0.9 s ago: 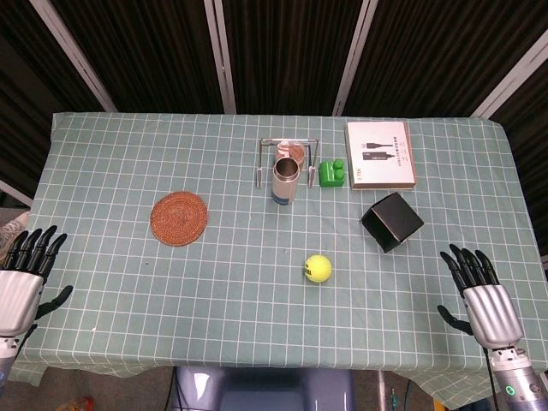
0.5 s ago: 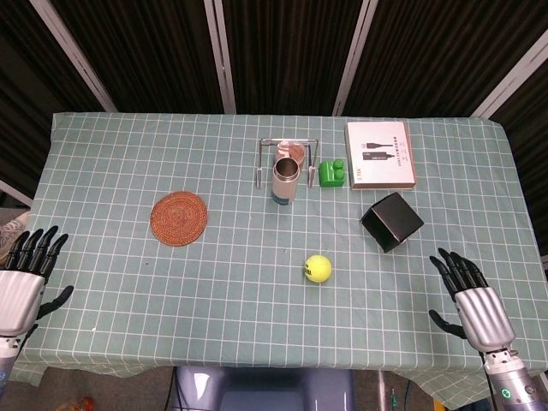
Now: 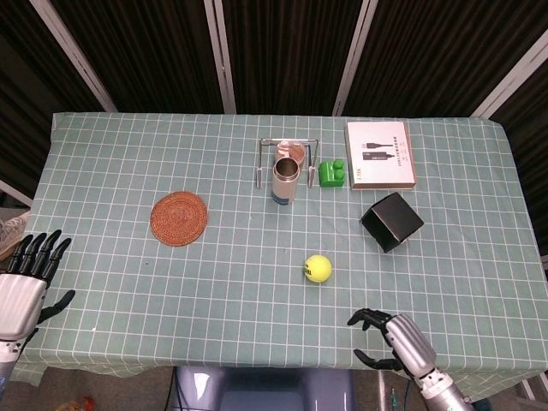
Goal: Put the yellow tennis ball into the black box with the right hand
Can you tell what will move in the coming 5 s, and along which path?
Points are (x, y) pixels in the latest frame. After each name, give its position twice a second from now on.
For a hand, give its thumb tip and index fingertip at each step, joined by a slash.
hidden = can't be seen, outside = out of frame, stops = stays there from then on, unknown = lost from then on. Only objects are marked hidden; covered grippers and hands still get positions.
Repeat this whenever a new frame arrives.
yellow tennis ball: (318, 268) (318, 268) (318, 268) (318, 268) (322, 262) (337, 255) (351, 239) (368, 226) (384, 220) (388, 219) (390, 219)
left robot hand: (74, 291)/(69, 239) (73, 292)/(68, 240) (72, 289)/(67, 236) (71, 287)/(67, 234) (73, 284)/(70, 231) (77, 283)/(74, 231) (79, 282)/(77, 230) (81, 281)/(80, 229) (81, 281)/(80, 229) (78, 286)/(78, 234) (72, 294)/(69, 240)
right robot hand: (355, 350)/(348, 324) (313, 345)/(302, 333) (294, 325)/(286, 296) (288, 310)/(283, 274) (297, 299)/(292, 264) (312, 288)/(308, 254) (328, 272)/(325, 239) (341, 257)/(345, 221) (347, 248)/(351, 212) (342, 267)/(344, 228) (359, 287)/(360, 244)

